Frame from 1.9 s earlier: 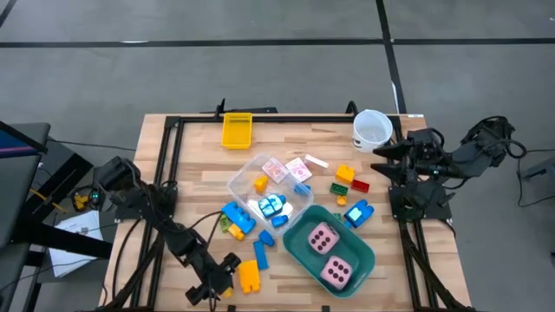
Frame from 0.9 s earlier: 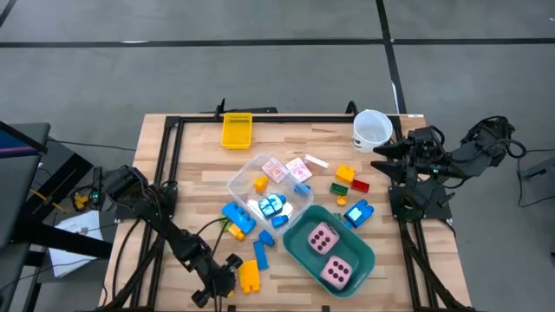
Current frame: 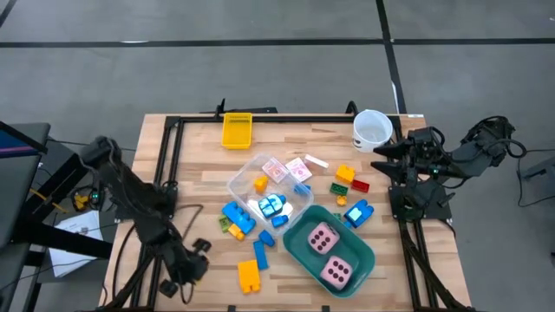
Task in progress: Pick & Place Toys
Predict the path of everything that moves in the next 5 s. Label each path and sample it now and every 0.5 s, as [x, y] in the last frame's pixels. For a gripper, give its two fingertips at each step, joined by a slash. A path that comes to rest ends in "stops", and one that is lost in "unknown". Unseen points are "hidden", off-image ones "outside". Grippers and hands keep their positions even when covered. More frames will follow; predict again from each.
small yellow block: [195, 279] [206, 265] [285, 210] [294, 133] hidden hidden hidden hidden [273, 189] stops
robot's left gripper: [199, 279]/[195, 285] [211, 265]/[207, 271] [290, 208]/[288, 214] [297, 132]/[299, 139] [270, 178]/[273, 183] [259, 175]/[263, 179] [258, 171]/[262, 174] [259, 162]/[266, 167] [259, 161]/[268, 167] [256, 153]/[263, 162] [229, 153]/[232, 164]

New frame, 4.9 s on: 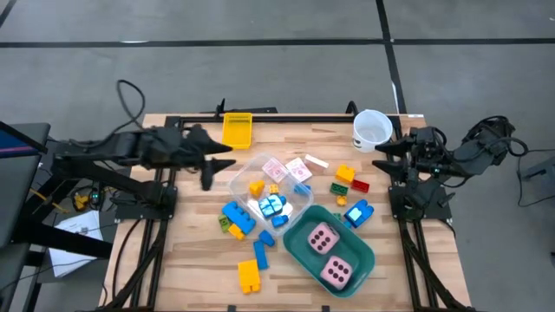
lime green block: [225, 224] [225, 224] [225, 224] [225, 224] [226, 224] [227, 224] [227, 225] [228, 227] [229, 228] [241, 232] [268, 216]
robot's left gripper: [234, 150]/[237, 161] [224, 193]/[226, 203] [209, 235]/[212, 240] [212, 224]/[217, 226] [214, 222]/[219, 223] [218, 225]/[224, 226] [220, 226]/[221, 226] [222, 225]/[222, 225] [225, 225]/[225, 225] [236, 232]/[236, 232] [270, 210]/[270, 210]

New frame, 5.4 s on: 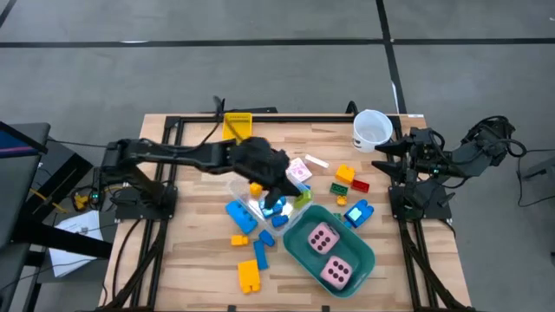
lime green block: [303, 198] [278, 188] hidden hidden hidden hidden [262, 183] stops
chunky yellow block: [257, 188] [257, 188] [255, 190] [255, 190] [255, 190] [252, 194] [250, 198] stops
robot's left gripper: [299, 196]/[299, 196] [275, 187]/[275, 187] [259, 178]/[259, 178] [259, 178]/[259, 178] [258, 175]/[259, 176] [259, 174]/[265, 179] [257, 172]/[261, 181] [231, 182]/[231, 202] [224, 232]/[222, 254] [234, 231]/[236, 250] [236, 233]/[238, 251]

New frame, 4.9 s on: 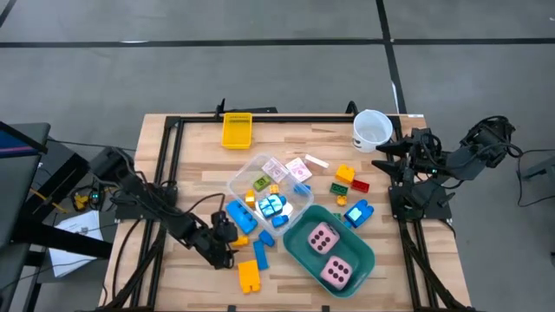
yellow stepped block: [239, 240] [239, 240] [239, 240] [241, 243] [243, 245] [252, 233] [272, 198] [276, 186] [270, 189] [264, 192] [261, 194]
robot's left gripper: [236, 233]/[238, 251] [237, 234]/[239, 250] [238, 236]/[239, 245] [231, 251]/[231, 260] [223, 258]/[220, 265] [273, 220]/[273, 228] [294, 174]/[295, 182] [262, 188]/[266, 194] [261, 185]/[265, 191] [262, 182]/[269, 191] [261, 164]/[265, 177]

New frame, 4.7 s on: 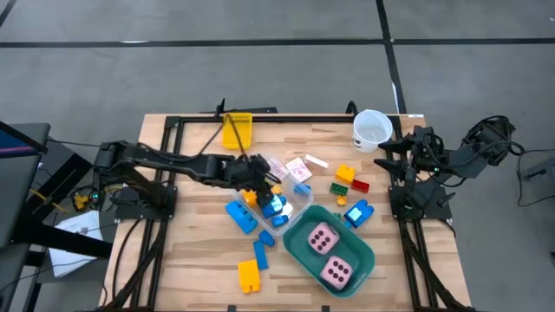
large blue block: [241, 217] [241, 217] [241, 217] [241, 217] [241, 217] [237, 223] [228, 233] stops
robot's left gripper: [266, 176]/[273, 186] [243, 157]/[246, 173] [203, 205]/[205, 223] [233, 210]/[241, 222] [238, 208]/[245, 218] [234, 220]/[239, 231] [222, 228]/[224, 240] [236, 222]/[229, 245] [234, 229]/[219, 251] [235, 229]/[221, 249] [230, 224]/[218, 244]

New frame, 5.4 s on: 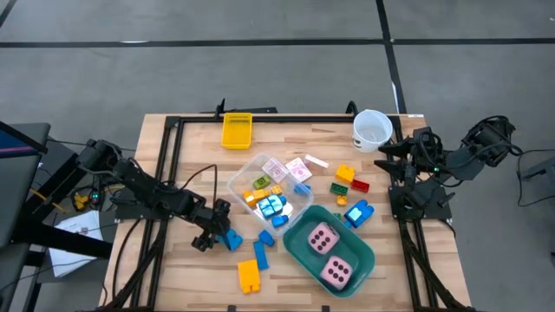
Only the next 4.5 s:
large blue block: [226, 233] [221, 249] [215, 265] [234, 247] [258, 220] [283, 194] stops
robot's left gripper: [228, 224]/[218, 243] [218, 237]/[213, 250] [212, 261]/[202, 276] [276, 231]/[270, 247] [302, 146]/[305, 162] [276, 183]/[274, 198] stops

